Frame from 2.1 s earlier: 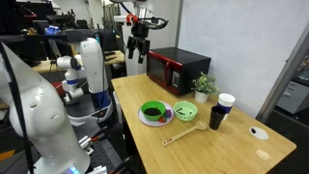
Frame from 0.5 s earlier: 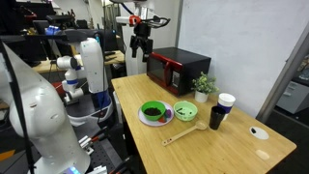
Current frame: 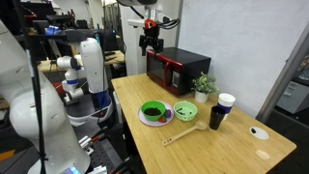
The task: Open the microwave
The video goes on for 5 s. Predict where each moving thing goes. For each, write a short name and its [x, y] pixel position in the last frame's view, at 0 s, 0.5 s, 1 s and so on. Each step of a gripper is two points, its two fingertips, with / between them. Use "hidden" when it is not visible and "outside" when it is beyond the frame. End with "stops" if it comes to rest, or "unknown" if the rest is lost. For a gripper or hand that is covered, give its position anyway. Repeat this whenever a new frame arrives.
gripper: [156, 60]/[145, 56] [163, 64]/[152, 60] [164, 64]/[152, 60] [165, 64]/[153, 60] [163, 71]/[153, 67] [161, 72]/[152, 69] [164, 69]/[155, 66] [168, 65]/[158, 62] [171, 65]/[162, 62] [171, 67]/[162, 64] [172, 68]/[163, 65]

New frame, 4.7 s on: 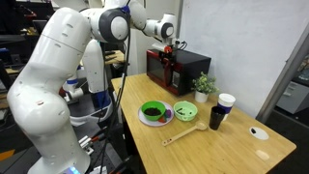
red and black microwave door: [159, 69] [159, 69] [159, 69] [159, 69] [159, 69] [159, 69] [156, 70] [154, 71] stops
gripper: [171, 68]/[163, 64] [171, 69]/[163, 66] [169, 71]/[164, 69] [167, 70]/[165, 69] [167, 71]/[165, 70] [167, 71]/[164, 70] [163, 71]/[160, 70] [156, 72]/[154, 71] [150, 80]/[147, 78] [149, 84]/[141, 81] [152, 80]/[143, 78]

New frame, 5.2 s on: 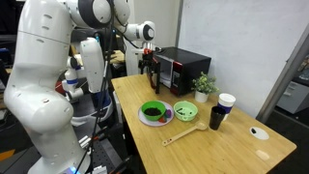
gripper: [152, 76]/[142, 75] [148, 63]/[137, 62] [153, 44]/[138, 44] [167, 51]/[153, 50] [169, 59]/[157, 57] [168, 58]/[156, 56] [169, 58]/[157, 56] [170, 62]/[160, 60] [166, 65]/[159, 64] [159, 67]/[152, 67] [155, 68]/[148, 68]

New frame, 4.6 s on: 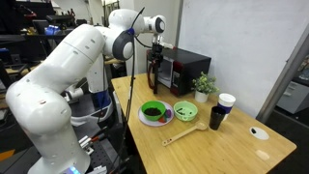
red and black microwave door: [151, 71] [149, 71] [148, 71] [146, 72] [144, 71] [139, 71] [135, 70] [133, 69] stops
gripper: [159, 68]/[152, 67] [154, 68]/[147, 68] [153, 67]/[145, 67] [149, 66]/[141, 67] [146, 65]/[137, 67] [139, 66]/[130, 68] [130, 65]/[122, 67] [129, 56]/[120, 57] [140, 43]/[128, 44] [157, 42]/[145, 43] [170, 50]/[157, 50]

